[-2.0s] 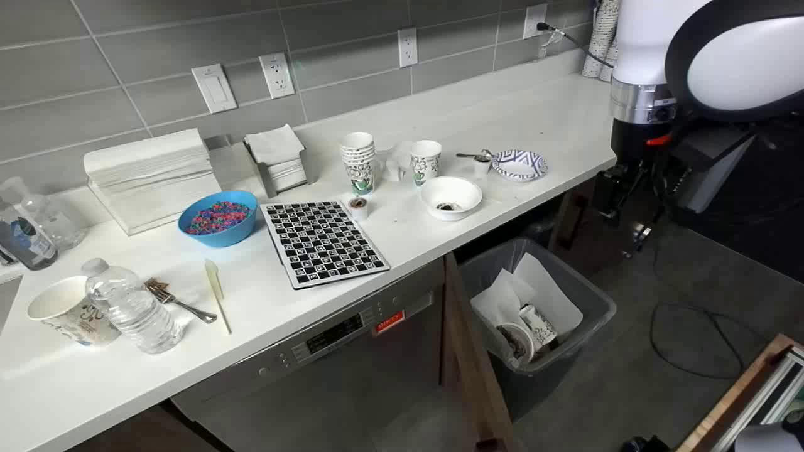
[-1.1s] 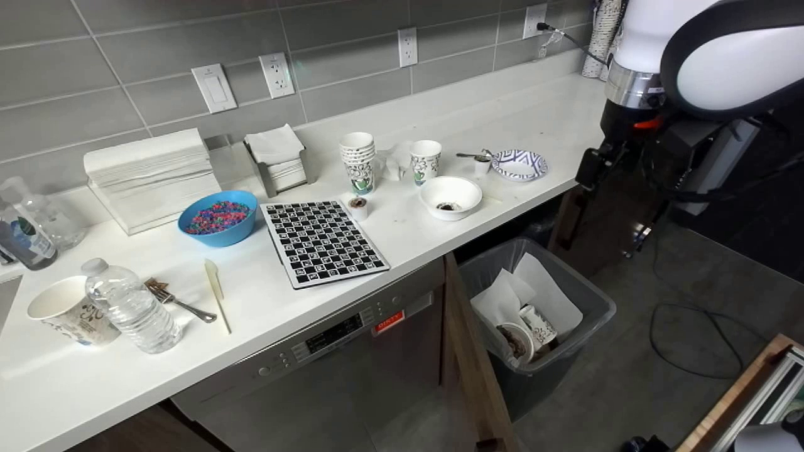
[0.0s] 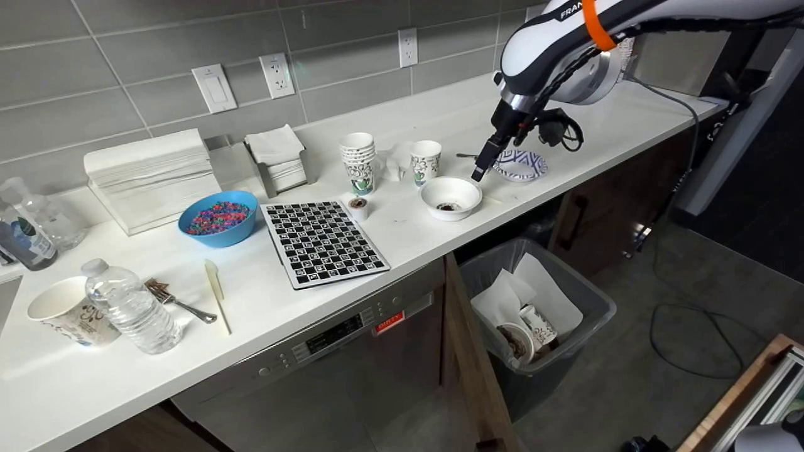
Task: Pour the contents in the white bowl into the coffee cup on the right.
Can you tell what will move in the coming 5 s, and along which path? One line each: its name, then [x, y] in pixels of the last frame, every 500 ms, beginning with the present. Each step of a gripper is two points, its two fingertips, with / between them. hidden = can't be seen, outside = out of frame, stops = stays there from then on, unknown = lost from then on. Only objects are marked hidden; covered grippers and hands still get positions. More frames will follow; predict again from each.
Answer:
white bowl: [451, 198] [451, 198] [451, 198] [451, 198] [451, 198] [451, 198] [450, 195] [452, 197] [453, 187] [451, 164] [449, 140]
dark coffee grounds: [447, 207] [447, 207] [447, 207] [447, 207] [447, 207] [447, 207] [446, 204] [448, 206] [448, 198] [445, 175] [442, 152]
gripper: [488, 165]/[477, 179] [485, 164]/[473, 179] [474, 165]/[462, 180] [471, 166]/[459, 181] [468, 171]/[457, 185] [461, 180]/[455, 189] [458, 183]/[456, 185] [457, 185]/[456, 186] [459, 183]/[459, 184] [457, 162]/[457, 163] [455, 127]/[455, 128]

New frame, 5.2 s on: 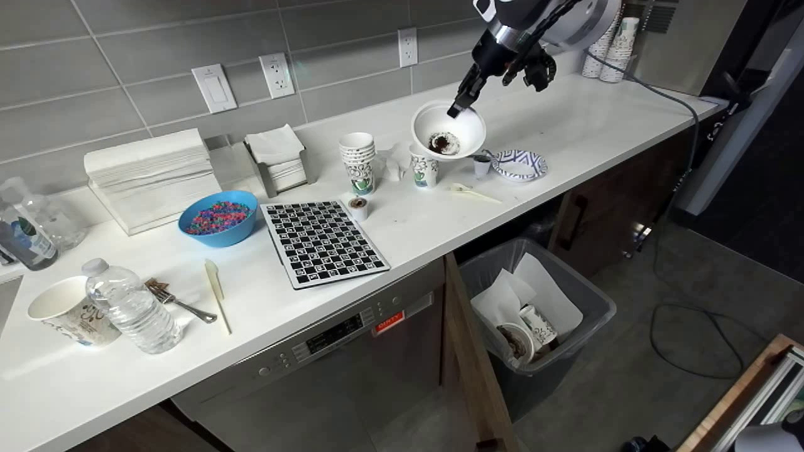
white bowl: [448, 131] [442, 121] [435, 112] [428, 103] [425, 102] stops
dark coffee grounds: [441, 143] [434, 134] [427, 124] [421, 116] stops
gripper: [452, 113]/[452, 115] [445, 92]/[444, 94] [442, 86]/[441, 89] [434, 79]/[433, 81] [430, 79]/[430, 81] [430, 73]/[429, 76] [430, 75]/[429, 77] [430, 75]/[429, 77] [425, 71]/[424, 74] stops

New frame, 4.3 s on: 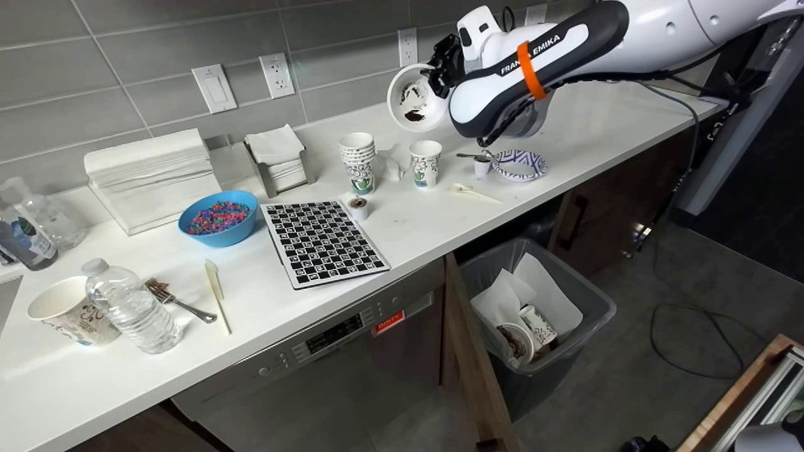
white bowl: [418, 98] [421, 98] [423, 97] [426, 96] [425, 93] [423, 90] [422, 88] [420, 85] [418, 83] [415, 78] [412, 73]
gripper: [422, 69]/[422, 72] [424, 67]/[424, 70] [423, 69]/[423, 72] [426, 67]/[426, 71] [425, 62]/[425, 65] [428, 57]/[427, 60] [427, 55]/[427, 59] [428, 50]/[427, 53] [424, 53]/[423, 56] [418, 42]/[417, 46] [419, 42]/[418, 46]

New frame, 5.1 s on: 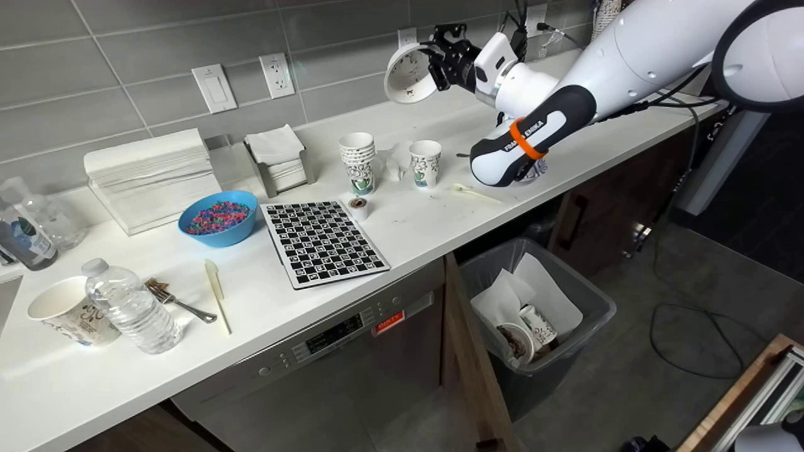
white bowl: [412, 73] [414, 71] [416, 70] [417, 65] [417, 69] [417, 87] [414, 118] [413, 149] [419, 154] [419, 160] [420, 165]
gripper: [419, 42]/[418, 46] [419, 44]/[418, 48] [423, 37]/[422, 41] [422, 30]/[421, 33] [423, 35]/[422, 39] [420, 49]/[419, 52] [426, 80]/[426, 83] [418, 125]/[418, 127] [428, 129]/[427, 132] [430, 147]/[429, 148] [439, 155]/[437, 156]

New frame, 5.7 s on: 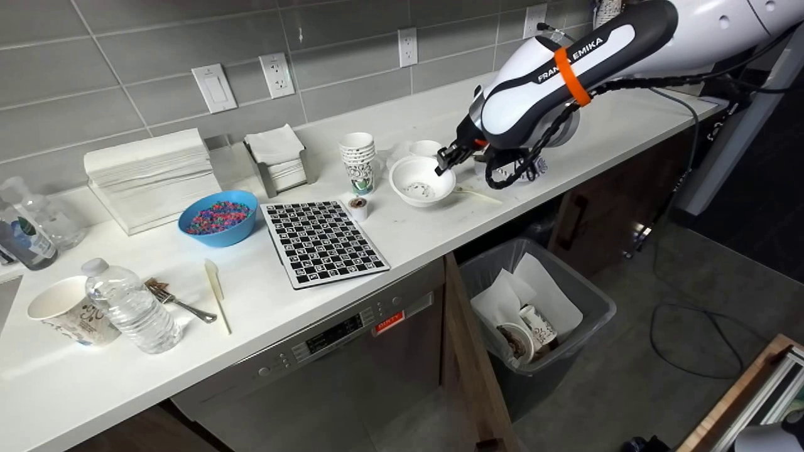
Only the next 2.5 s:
white bowl: [422, 181] [419, 199] [411, 206] stops
gripper: [439, 173]/[437, 174] [434, 190]/[433, 191] [429, 194]/[425, 196] [432, 185]/[416, 194] [431, 169]/[411, 183] [439, 163]/[423, 182]

